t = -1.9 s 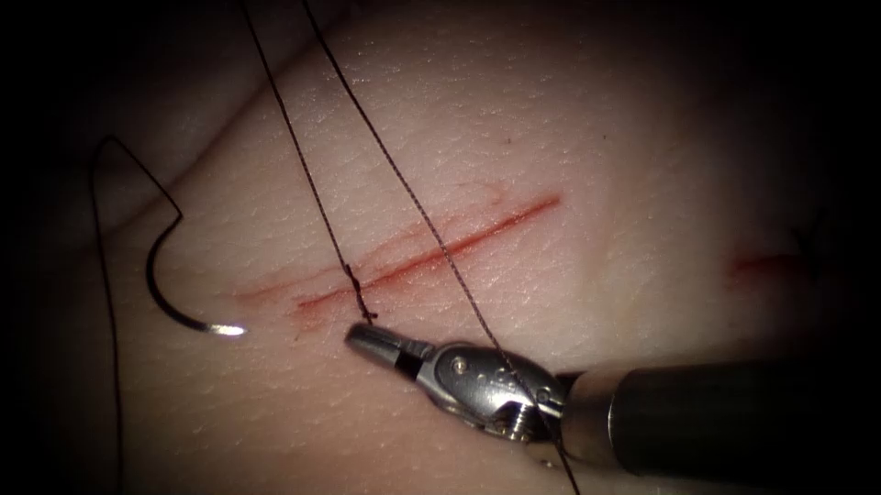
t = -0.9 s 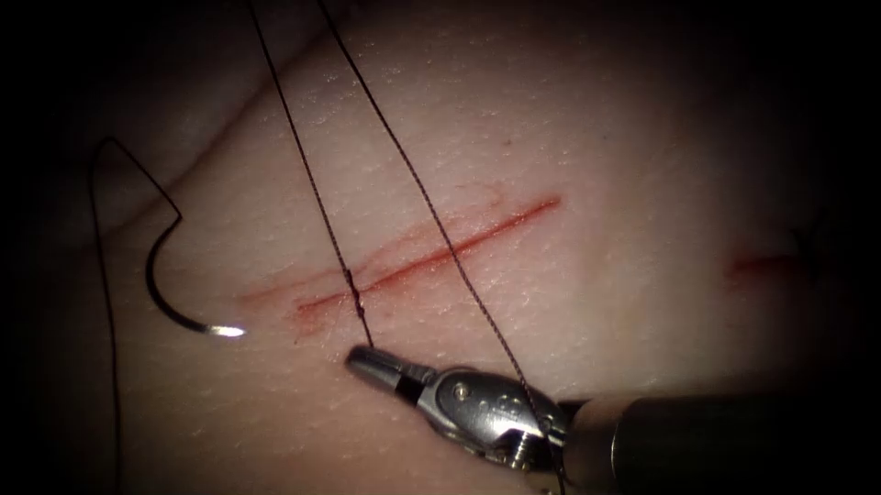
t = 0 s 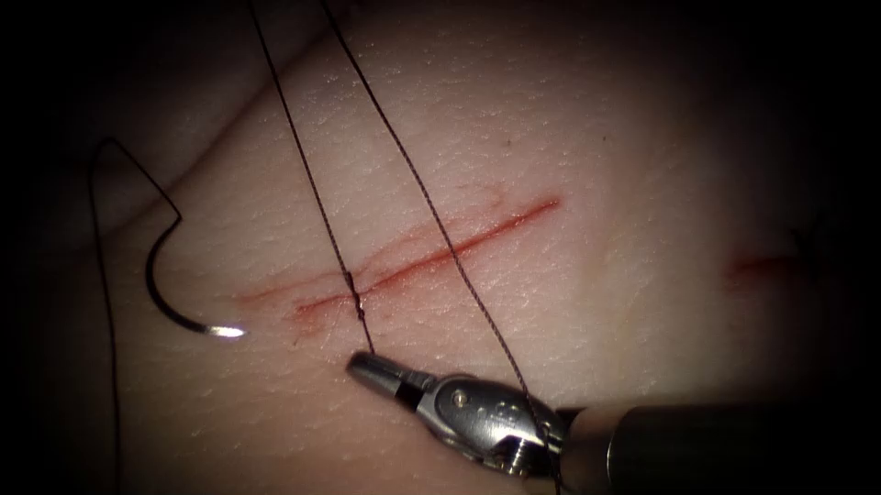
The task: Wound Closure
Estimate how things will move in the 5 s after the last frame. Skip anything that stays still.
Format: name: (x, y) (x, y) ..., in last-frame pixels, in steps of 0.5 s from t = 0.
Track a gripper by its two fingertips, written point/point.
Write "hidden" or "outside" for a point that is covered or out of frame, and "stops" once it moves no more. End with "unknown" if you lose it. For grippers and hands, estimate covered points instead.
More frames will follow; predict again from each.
black suture thread: (336, 241) (322, 247) (287, 257) (256, 270) (247, 288) (256, 297) (270, 290) (280, 290) (278, 293) (286, 296) (292, 300)
left gripper: outside outside (197, 98)/(200, 114) (205, 163)/(207, 180) (230, 258)/(232, 278) (255, 296)/(256, 315) (265, 270)/(267, 286) (264, 251)/(266, 265) (263, 250)/(265, 266) (278, 240)/(278, 256) (293, 231)/(293, 246)
right gripper: (354, 357)/(347, 367) (354, 348)/(322, 419) (360, 311)/(331, 387) (341, 266)/(319, 341) (310, 249)/(301, 285) (290, 215)/(287, 226) (282, 188)/(279, 199) (286, 191)/(286, 202) (298, 213)/(302, 226) (298, 262)/(303, 276) (296, 302)/(322, 328)

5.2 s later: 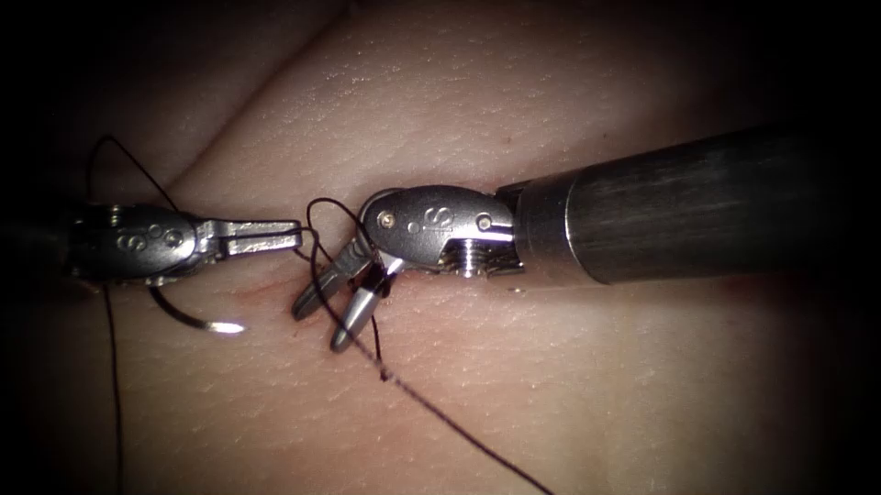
black suture thread: (295, 302) (295, 307) (293, 310) (292, 313) (289, 313) (274, 313) (245, 311) (227, 313) stops
left gripper: (299, 227)/(300, 242) (302, 236)/(302, 251) (302, 241)/(302, 256) (300, 244)/(300, 259) (296, 249)/(297, 264) (295, 288)/(297, 301) (301, 374)/(301, 388) (304, 426)/(304, 440) outside outside outside
right gripper: (296, 316)/(335, 349) (310, 324)/(369, 366) (323, 334)/(387, 375) (337, 343)/(402, 382) (347, 367)/(381, 388) (349, 374)/(360, 381) (340, 351)/(351, 357) (331, 323)/(342, 329) (324, 290)/(335, 297) (321, 268)/(332, 275) (318, 245)/(329, 253)

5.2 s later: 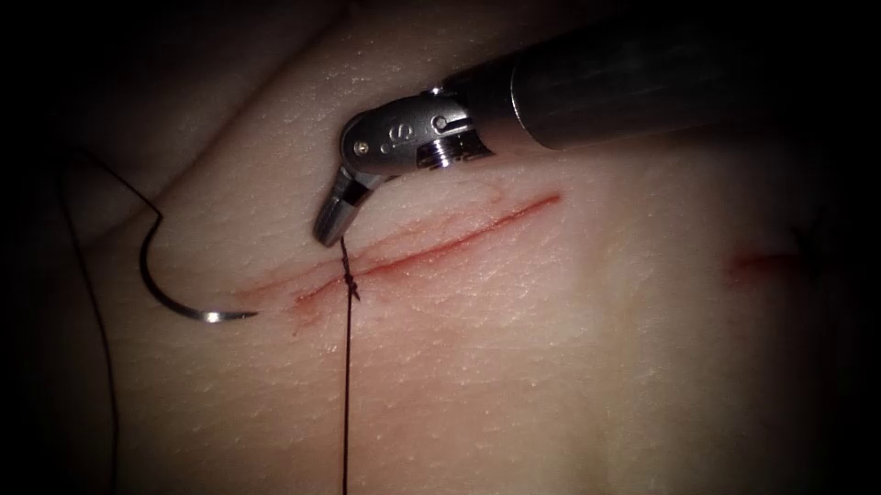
black suture thread: (231, 313) (231, 313) (231, 311) (234, 311) (239, 315) (253, 311) (274, 303) (290, 289) (287, 284) (271, 292) (257, 303)
left gripper: outside outside outside outside (304, 334)/(301, 360) (324, 287)/(321, 312) (358, 208)/(354, 230) (362, 142)/(358, 163) (339, 123)/(335, 141) (305, 143)/(301, 159) (284, 186)/(280, 200)
right gripper: (317, 237)/(328, 245) (311, 237)/(321, 244) (314, 205)/(347, 240) (314, 204)/(349, 245) (308, 238)/(320, 258) (278, 262)/(282, 285) (232, 279)/(239, 321) (205, 281)/(215, 353) (212, 260)/(221, 351) (243, 242)/(251, 337) (275, 236)/(287, 331)

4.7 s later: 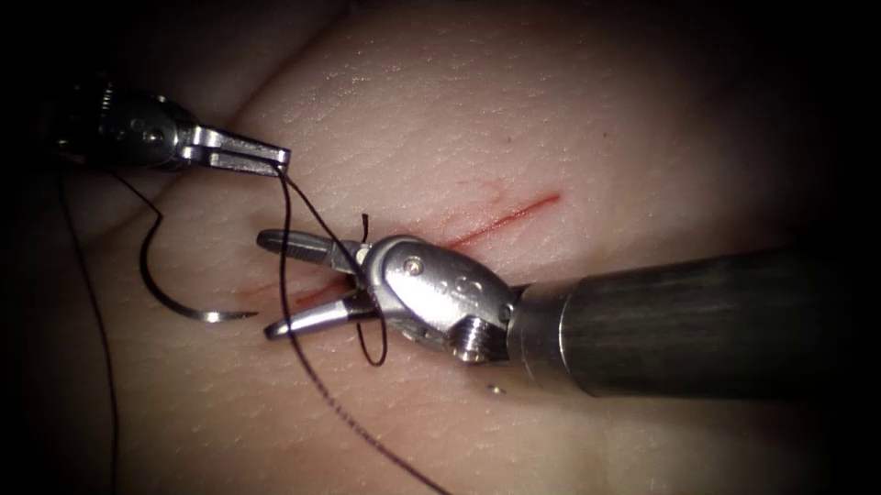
black suture thread: (264, 296) (253, 304) (249, 301) (254, 306) (259, 311) (262, 312) (264, 313) (261, 313) (261, 310) (270, 291) (279, 272)
left gripper: (289, 155)/(285, 170) (283, 213)/(279, 227) (294, 293)/(289, 307) (326, 342)/(322, 357) (349, 321)/(346, 336) (353, 317)/(351, 331) (356, 314)/(355, 328) (355, 317)/(353, 332) (345, 309)/(344, 325) (310, 227)/(309, 242) (274, 144)/(274, 160)
right gripper: (259, 238)/(267, 333) (287, 228)/(298, 321) (315, 201)/(316, 285) (326, 208)/(313, 280) (336, 213)/(307, 275) (357, 206)/(321, 254) (370, 202)/(328, 238) (347, 212)/(313, 241) (328, 231)/(322, 239) (333, 243)/(326, 252) (337, 255)/(330, 264)

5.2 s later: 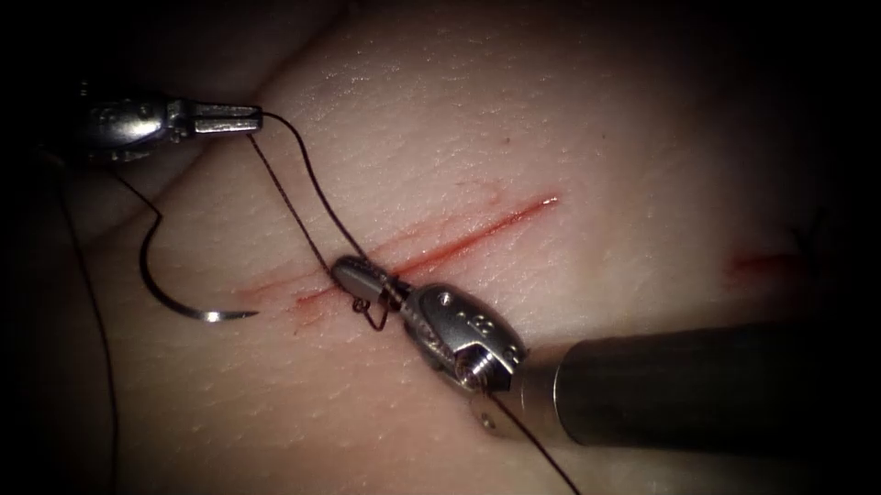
black suture thread: (282, 264) (300, 249) (314, 241) (316, 241) (318, 242) (322, 242) (329, 241) (341, 241) stops
right gripper: (339, 260)/(332, 269) (346, 271)/(339, 281) (349, 293)/(343, 302) (346, 309)/(336, 324) (358, 308)/(332, 351) (367, 299)/(331, 358) (366, 267)/(331, 326) (350, 238)/(318, 294) (325, 223)/(294, 280) (298, 212)/(268, 268) (280, 213)/(259, 251)

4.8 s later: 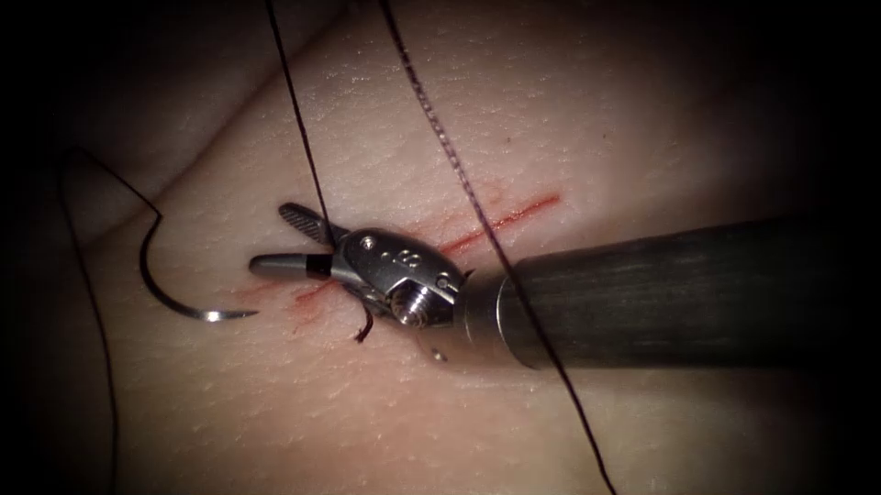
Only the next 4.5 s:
black suture thread: (339, 241) (341, 234) (318, 236) (278, 254) (346, 239) (409, 234) (424, 230) stops
left gripper: outside outside outside (143, 19)/(147, 33) outside outside outside (541, 49)/(541, 124) (439, 120)/(441, 190) (357, 176)/(361, 242)
right gripper: (281, 208)/(251, 264) (278, 221)/(273, 232) (471, 245)/(449, 303) (516, 284)/(493, 352) (614, 284)/(606, 309) outside outside (712, 239)/(687, 294) (622, 244)/(594, 313) (551, 249)/(519, 329)

